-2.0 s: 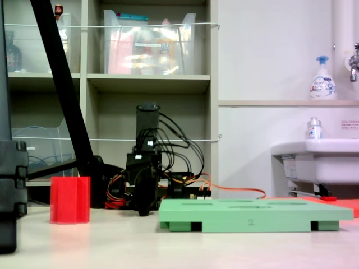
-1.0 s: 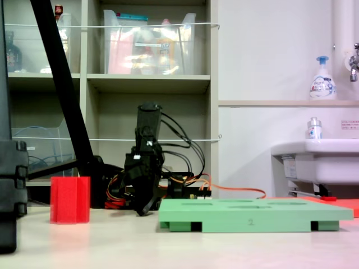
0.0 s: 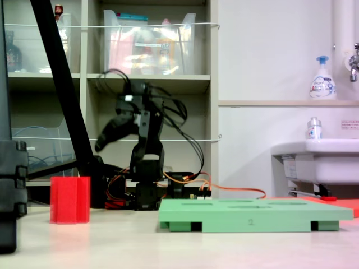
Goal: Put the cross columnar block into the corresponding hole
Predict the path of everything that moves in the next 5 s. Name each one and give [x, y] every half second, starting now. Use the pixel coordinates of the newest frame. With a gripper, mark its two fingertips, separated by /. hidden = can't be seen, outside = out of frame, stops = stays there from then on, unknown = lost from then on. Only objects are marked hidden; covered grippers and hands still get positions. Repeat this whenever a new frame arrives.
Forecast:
red cross-shaped block: [70, 200] [70, 200] [70, 200] [71, 199] [71, 186] [135, 170] [199, 154] [232, 168] [245, 177] [248, 179] [251, 182]
gripper: [125, 176]/[139, 168] [113, 162]/[120, 159] [106, 176]/[105, 185] [104, 187]/[102, 196] [108, 176]/[107, 180] [127, 159]/[146, 159] [171, 159]/[210, 156] [196, 172]/[237, 167] [206, 182]/[248, 176] [209, 185]/[251, 180] [211, 193]/[252, 188]

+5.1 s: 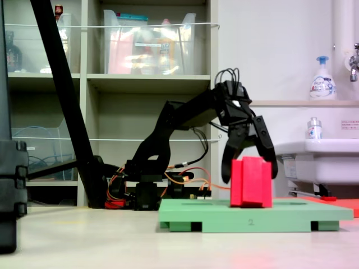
red cross-shaped block: [251, 183] [252, 182] [250, 183] [249, 183] [248, 182] [245, 174] [236, 154] [239, 174] [242, 182] stops
gripper: [210, 194]/[252, 189] [212, 195]/[254, 189] [208, 194]/[250, 190] [208, 192]/[249, 188] [205, 194]/[247, 189] [205, 194]/[248, 189] [199, 164]/[241, 157] [201, 181]/[243, 176] [208, 185]/[250, 178] [209, 184]/[251, 176] [214, 183]/[256, 173]

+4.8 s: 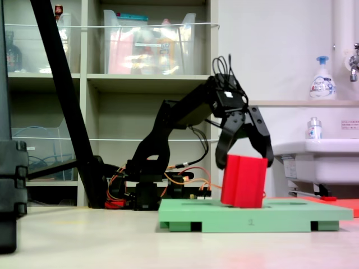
red cross-shaped block: [244, 182] [244, 182] [256, 169] [254, 162] [251, 166] [255, 173] [251, 178] [253, 182] [253, 185] [252, 183] [250, 183]
gripper: [212, 183]/[254, 174] [214, 183]/[256, 173] [227, 168]/[268, 154] [217, 168]/[258, 153] [219, 175]/[260, 161] [222, 179]/[264, 164] [219, 183]/[261, 168] [220, 189]/[262, 174] [220, 194]/[263, 180] [217, 192]/[260, 181] [212, 190]/[254, 183]

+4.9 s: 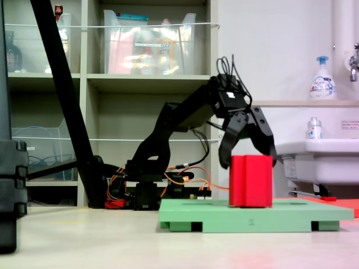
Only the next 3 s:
red cross-shaped block: [251, 181] [247, 192] [248, 195] [249, 199] stops
gripper: [213, 191]/[255, 183] [207, 193]/[249, 188] [208, 196]/[250, 191] [201, 188]/[249, 182] [186, 105]/[216, 70] [134, 168]/[134, 143] [146, 237]/[148, 215]

